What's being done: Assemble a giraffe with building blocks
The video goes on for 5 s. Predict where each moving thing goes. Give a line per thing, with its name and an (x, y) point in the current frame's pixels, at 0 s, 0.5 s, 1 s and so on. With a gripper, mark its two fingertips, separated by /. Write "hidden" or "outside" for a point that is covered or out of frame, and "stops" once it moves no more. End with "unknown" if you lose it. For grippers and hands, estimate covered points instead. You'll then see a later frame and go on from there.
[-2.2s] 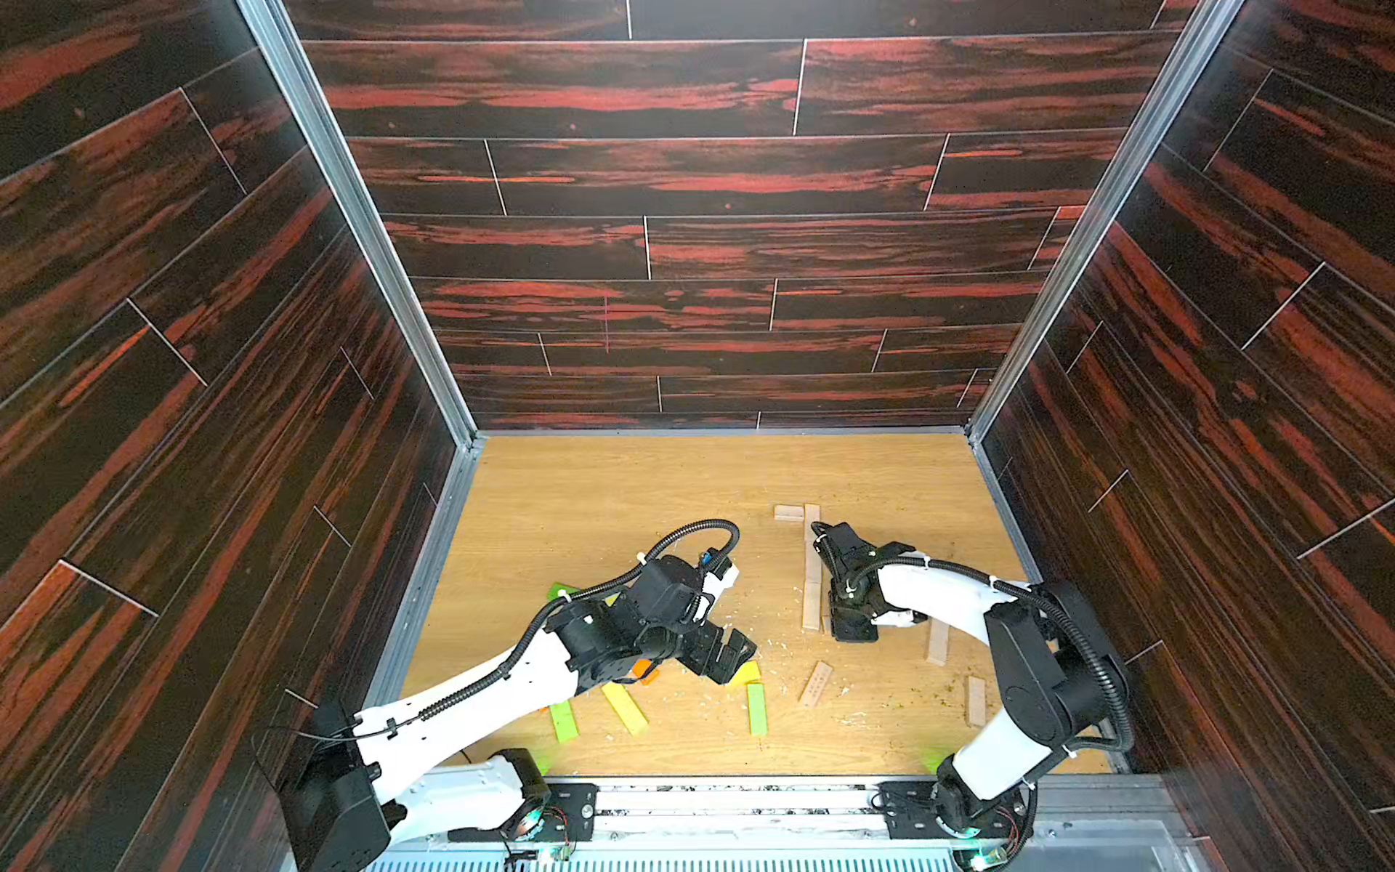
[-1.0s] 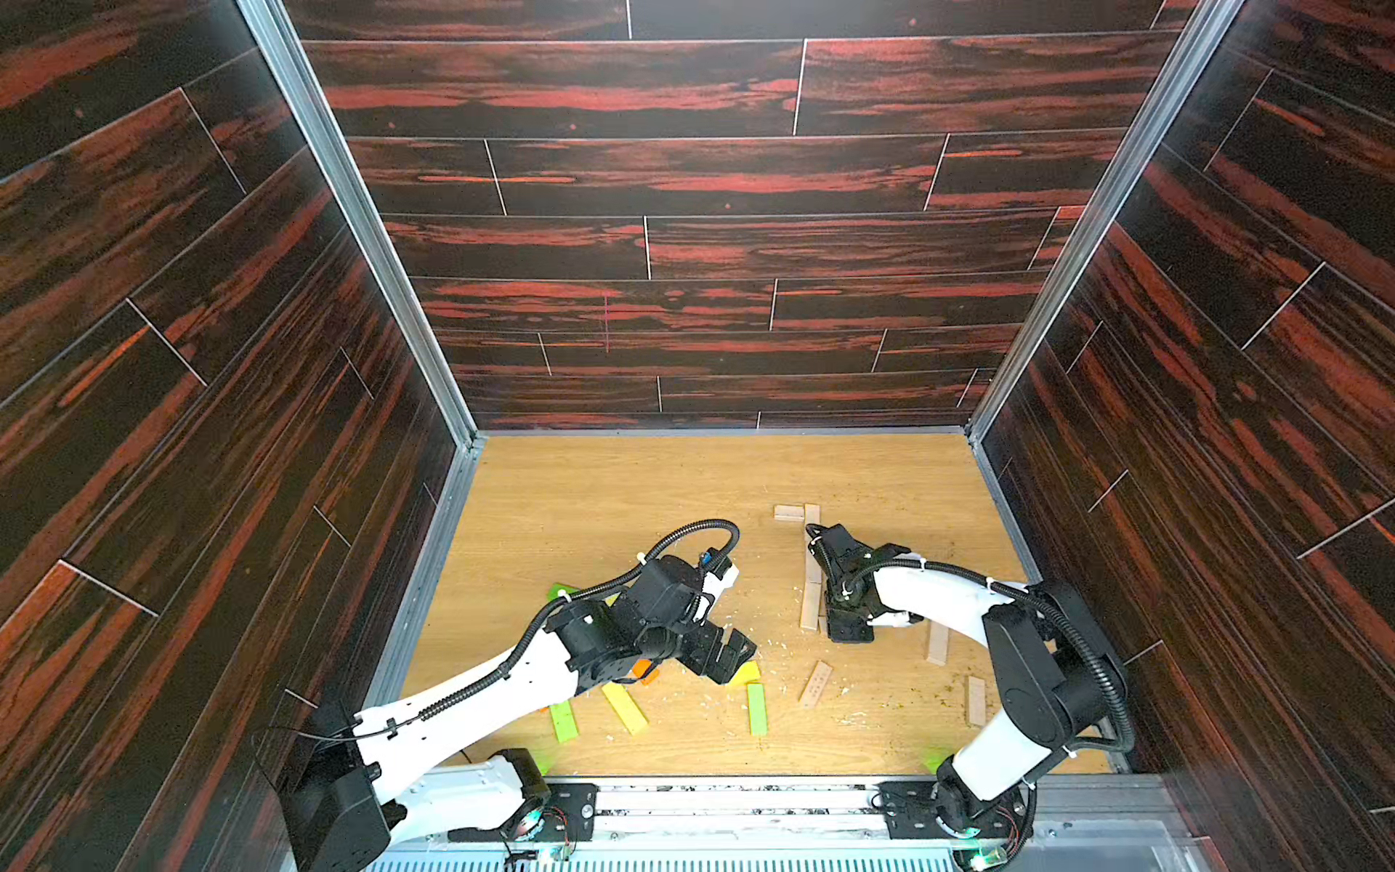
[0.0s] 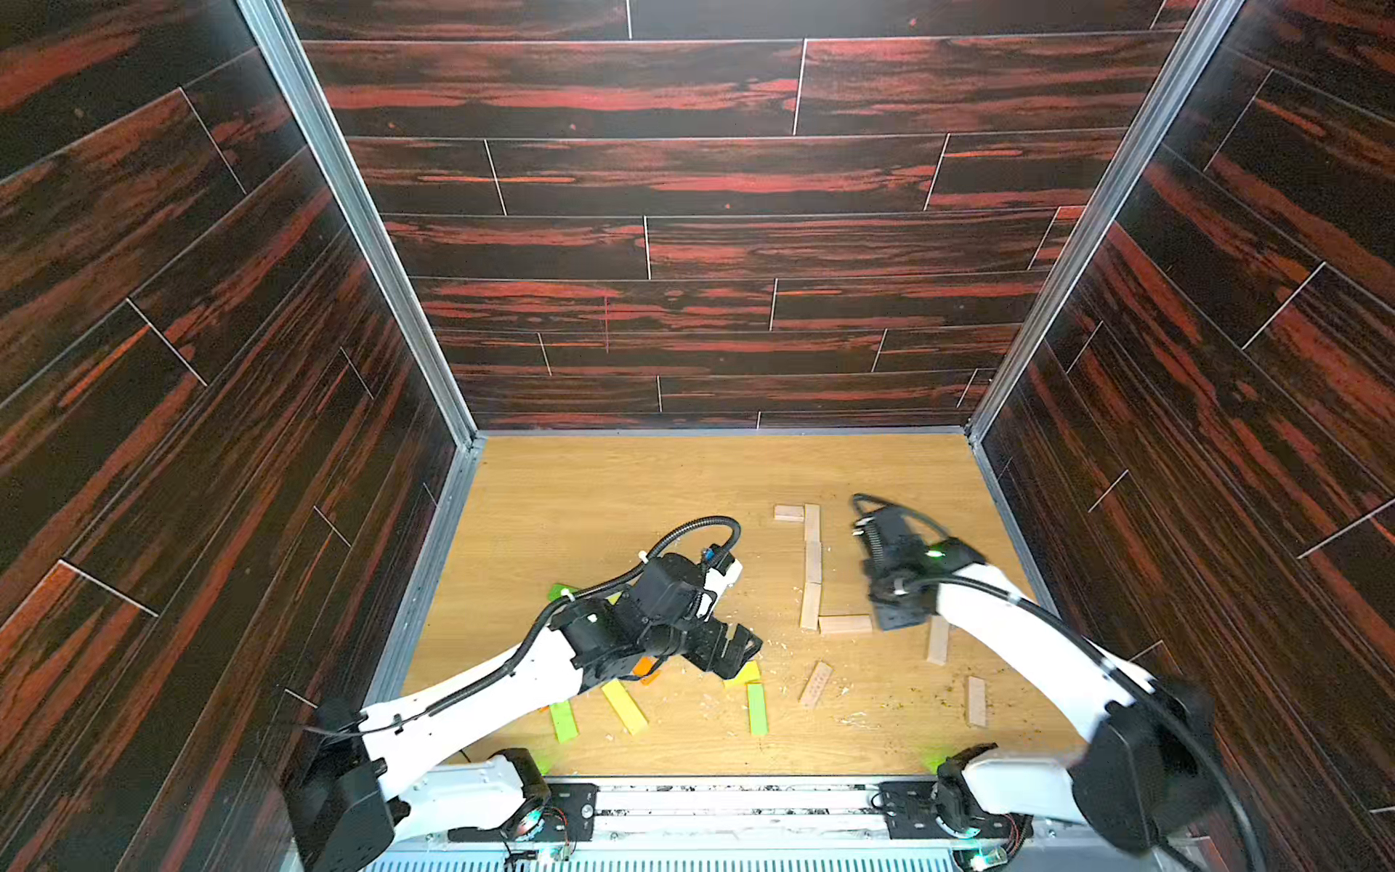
plain wooden block: (937, 643) (937, 643) (937, 643) (937, 643) (933, 642) (923, 628) (912, 619) (906, 622) stops
robot's left gripper: (714, 616)/(761, 646) (739, 627)/(784, 652) (747, 622)/(792, 645) (743, 626)/(788, 648) (740, 627)/(784, 650) (740, 616)/(785, 640) (745, 609)/(791, 626) (770, 613)/(808, 614) (782, 616)/(817, 612) (792, 616)/(824, 609) (798, 622)/(831, 615)
robot's right gripper: (884, 575)/(894, 611) (924, 600)/(948, 634) (925, 612)/(951, 644) (928, 623)/(955, 652) (935, 630)/(944, 641) (925, 621)/(927, 636) (919, 611)/(922, 625) (908, 615)/(913, 628) stops

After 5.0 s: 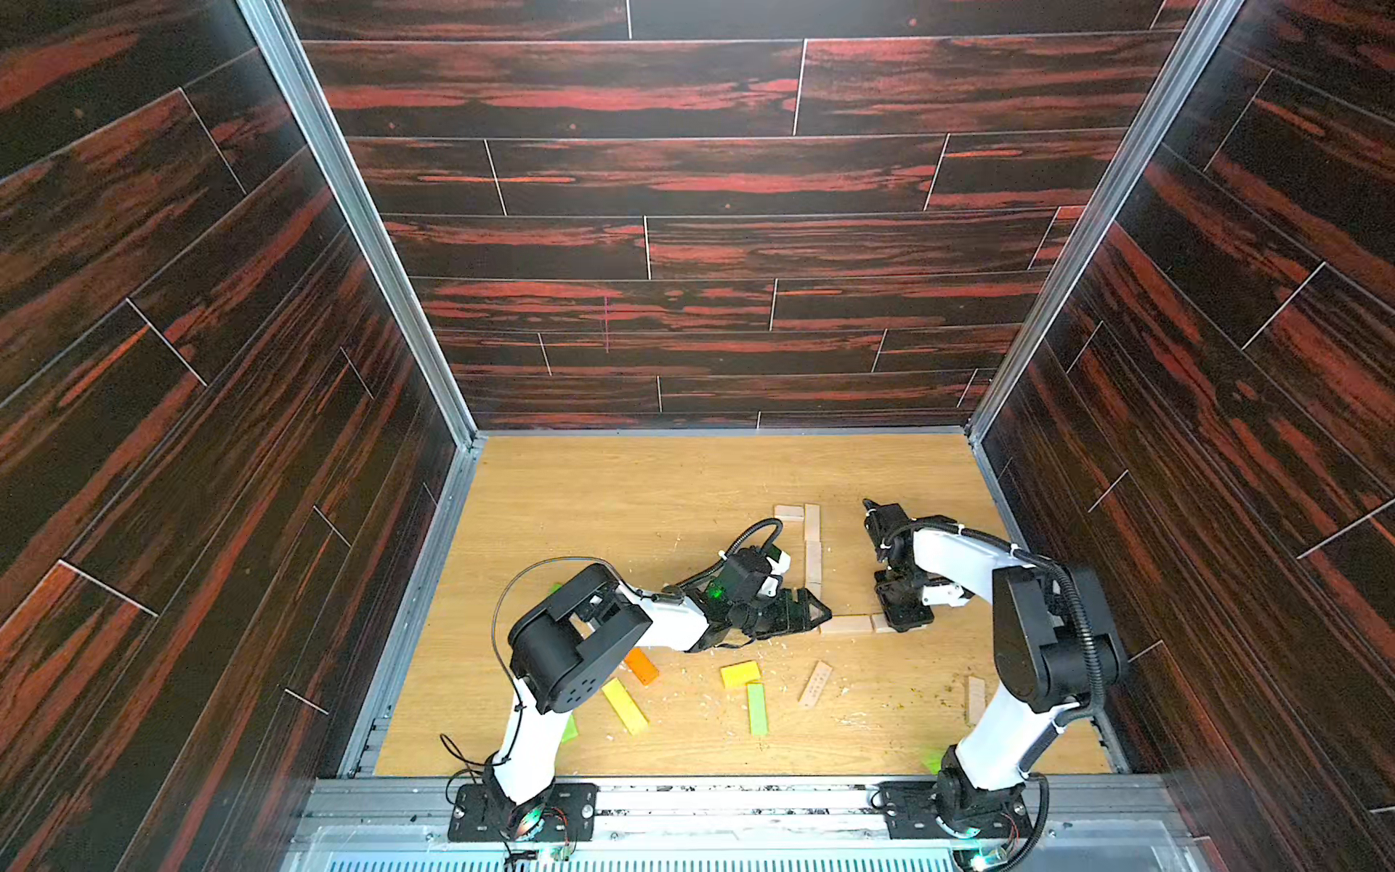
robot's right gripper: (899, 613)/(904, 626) (898, 613)/(903, 626) (898, 613)/(903, 626) (897, 613)/(902, 626) (895, 612)/(901, 632) (897, 607)/(908, 637) (907, 600)/(919, 633) (911, 601)/(924, 635) (918, 600)/(930, 634) stops

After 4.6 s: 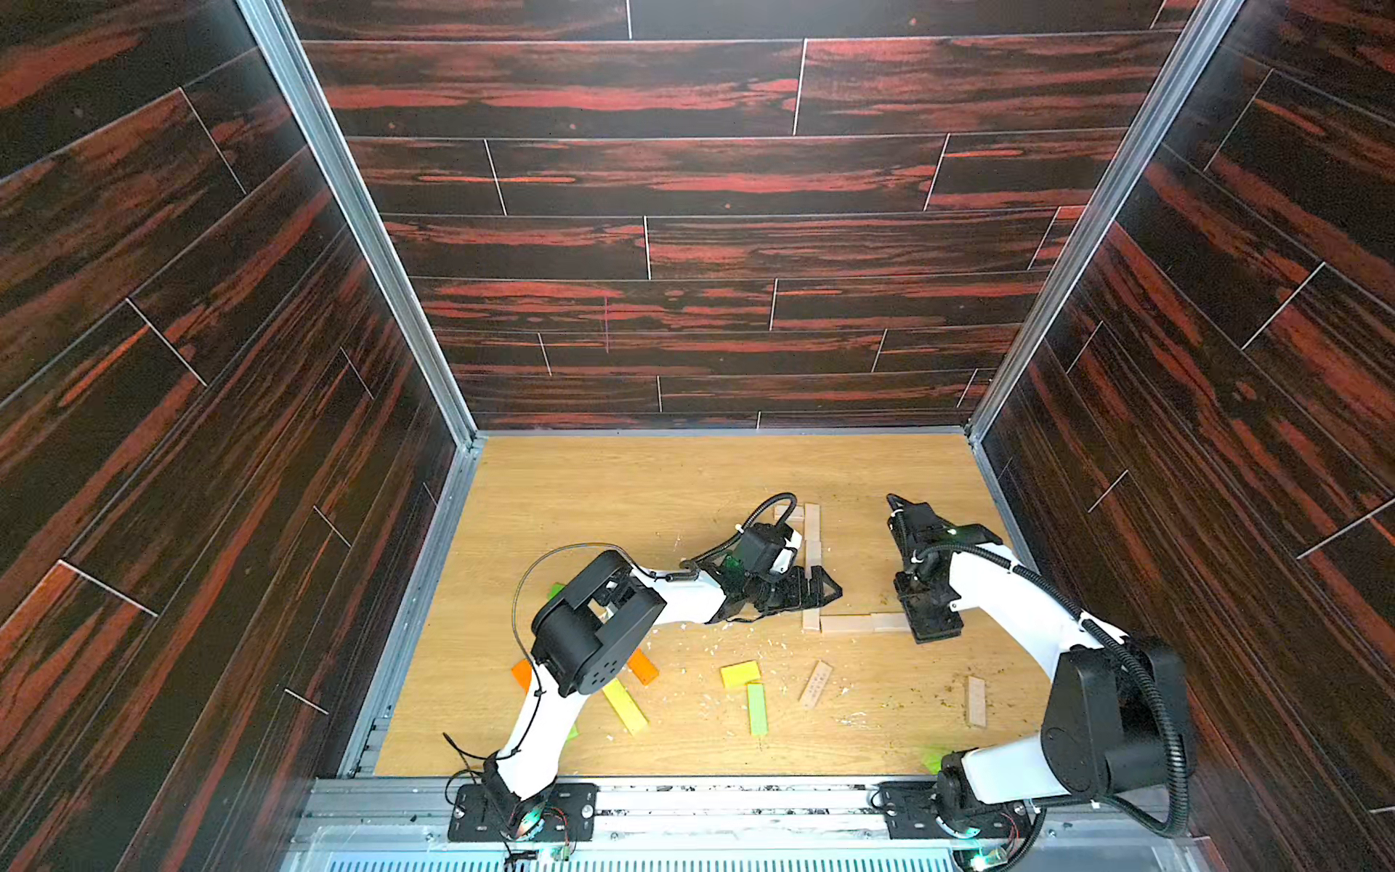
plain wooden block: (976, 700) (976, 700) (976, 700) (976, 700) (976, 700) (976, 700) (976, 700) (976, 700) (969, 696) (957, 695) (982, 659)
robot's left gripper: (804, 600)/(843, 594) (800, 601)/(840, 594) (777, 581)/(821, 581) (721, 614)/(769, 622) (716, 607)/(766, 617) (723, 607)/(775, 608) (724, 612)/(778, 611) (725, 609)/(778, 608) (723, 605)/(776, 605) (722, 601)/(775, 602) (714, 588)/(764, 590)
robot's right gripper: (919, 603)/(932, 637) (924, 604)/(937, 639) (971, 615)/(984, 654) (991, 647)/(1004, 689) (998, 655)/(1005, 699) (994, 676)/(1003, 718) (988, 678)/(1008, 716) (969, 663)/(996, 697) (964, 672)/(988, 702) (968, 683)/(977, 696) (1003, 642)/(1013, 655)

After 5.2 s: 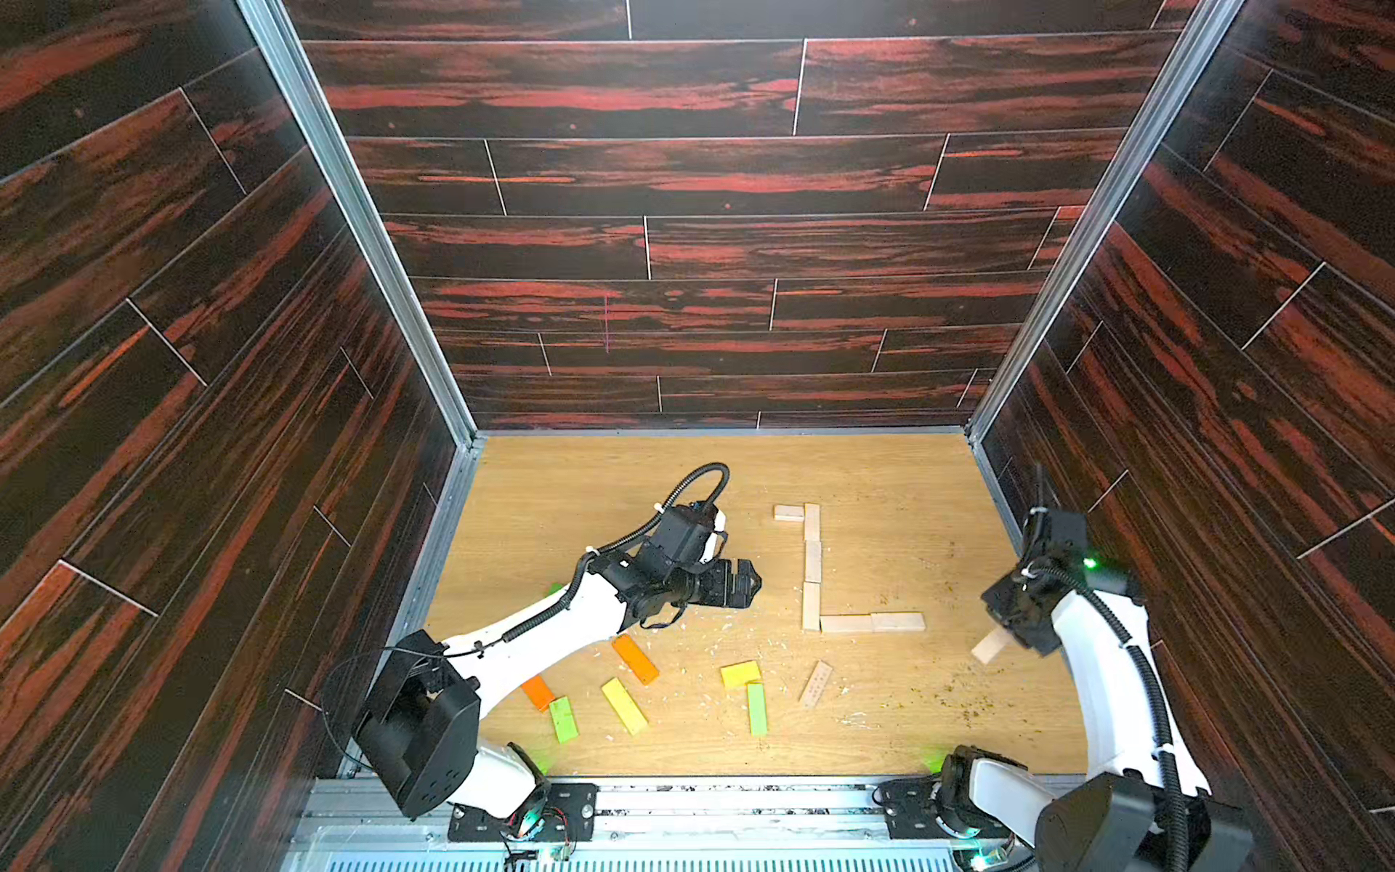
plain wooden block: (996, 641) (975, 602) (966, 626) (950, 669) (944, 671) (940, 675) (935, 680) (941, 669) (942, 662) (941, 656) (939, 651)
robot's left gripper: (711, 580)/(761, 584) (710, 574)/(759, 585) (708, 566)/(756, 579) (708, 561)/(756, 575) (706, 559)/(755, 573) (703, 557)/(752, 571) stops
robot's right gripper: (1011, 619)/(1023, 631) (979, 531)/(995, 534) (941, 613)/(954, 608) (924, 642)/(935, 636) (919, 652)/(930, 645) (907, 665)/(936, 646) (921, 683)/(951, 662) (931, 673)/(943, 665) (930, 662)/(941, 655) stops

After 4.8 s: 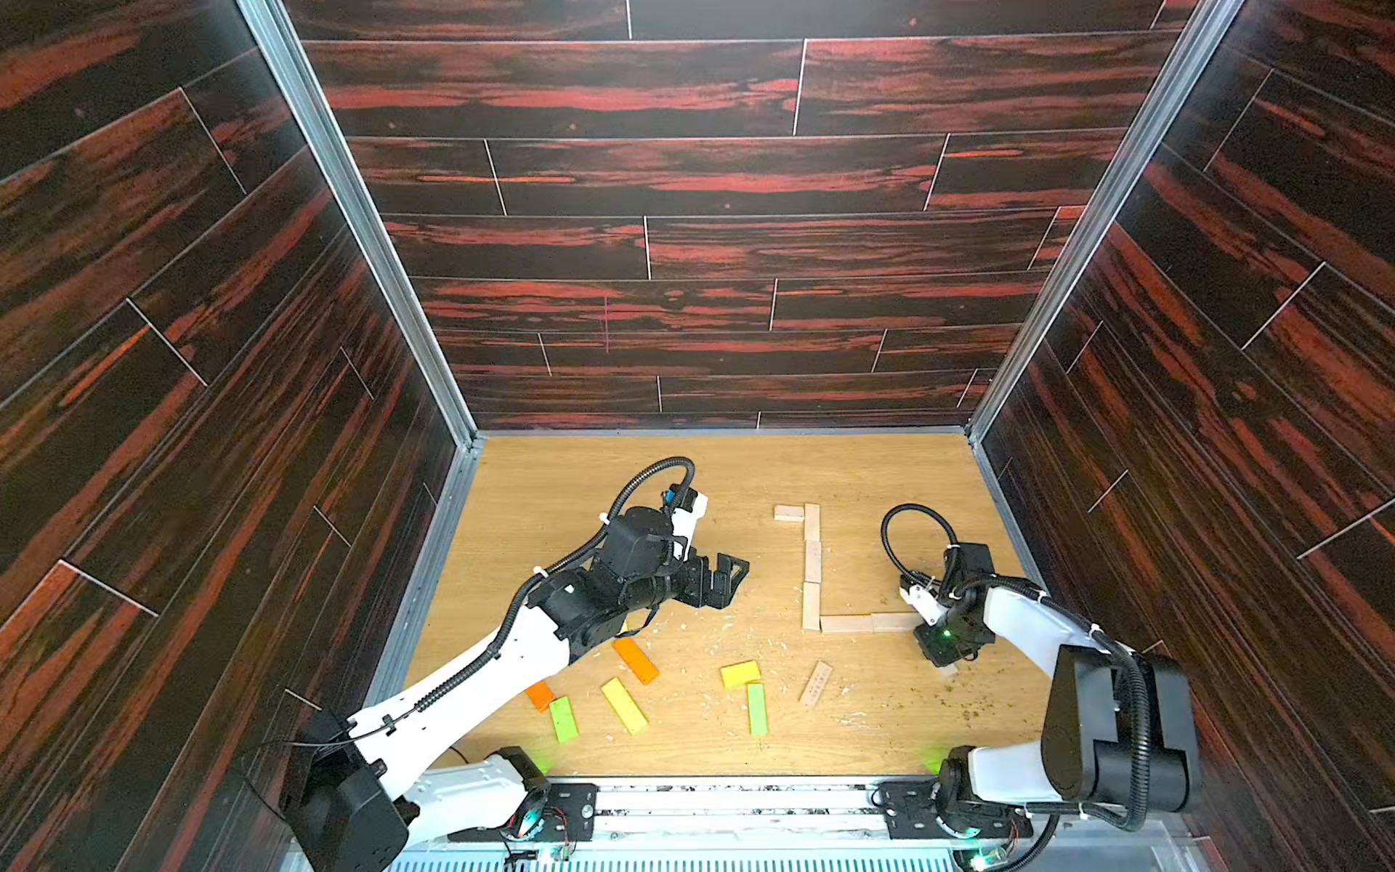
robot's left gripper: (697, 552)/(747, 566) (697, 552)/(747, 566) (696, 552)/(747, 566) (696, 551)/(746, 566) (696, 551)/(746, 566) (696, 551)/(746, 566) (701, 561)/(751, 576) (739, 609)/(790, 632) (774, 667)/(826, 694) (796, 671)/(835, 689) (810, 680)/(824, 685)
robot's right gripper: (931, 653)/(943, 647) (933, 649)/(944, 644) (932, 649)/(943, 643) (931, 649)/(943, 643) (928, 648)/(943, 641) (923, 648)/(950, 636) (929, 576)/(973, 563) (925, 515)/(981, 520) (923, 556)/(965, 572) stops

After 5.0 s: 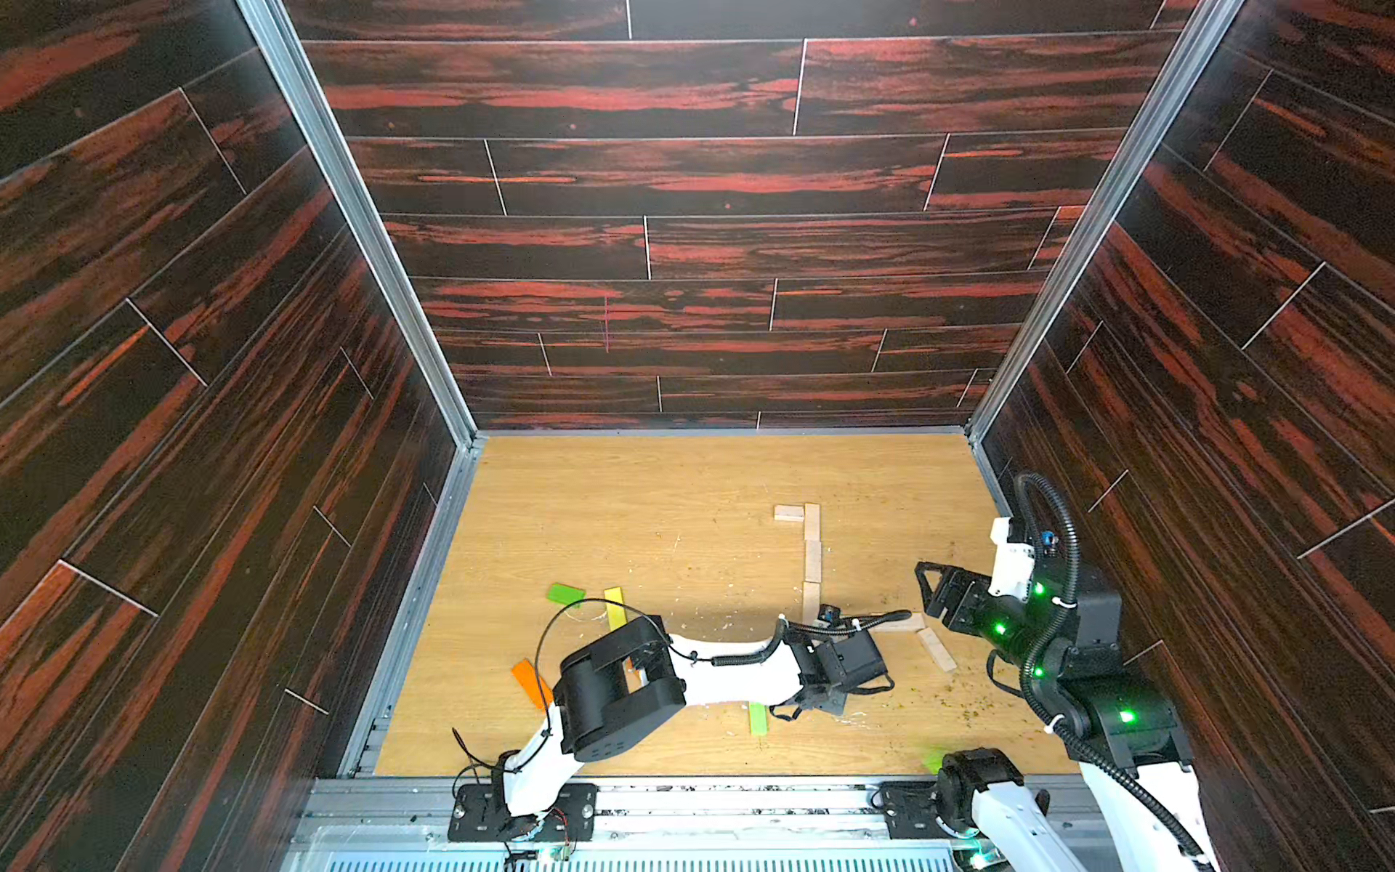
robot's left gripper: (810, 680)/(824, 685) (806, 672)/(821, 675) (807, 658)/(821, 659) (802, 656)/(828, 658) (793, 653)/(829, 658) (792, 622)/(839, 627) (718, 602)/(765, 601) (656, 612)/(700, 606) (649, 627)/(692, 620) (591, 640)/(643, 624) (569, 652)/(626, 627)
robot's right gripper: (923, 565)/(967, 577) (926, 567)/(971, 576) (927, 569)/(974, 576) (927, 569)/(974, 576) (928, 568)/(975, 575) (929, 560)/(975, 568) (925, 555)/(969, 564) (890, 600)/(923, 613) (800, 660)/(837, 663) (739, 655)/(778, 654) (715, 662)/(766, 652)

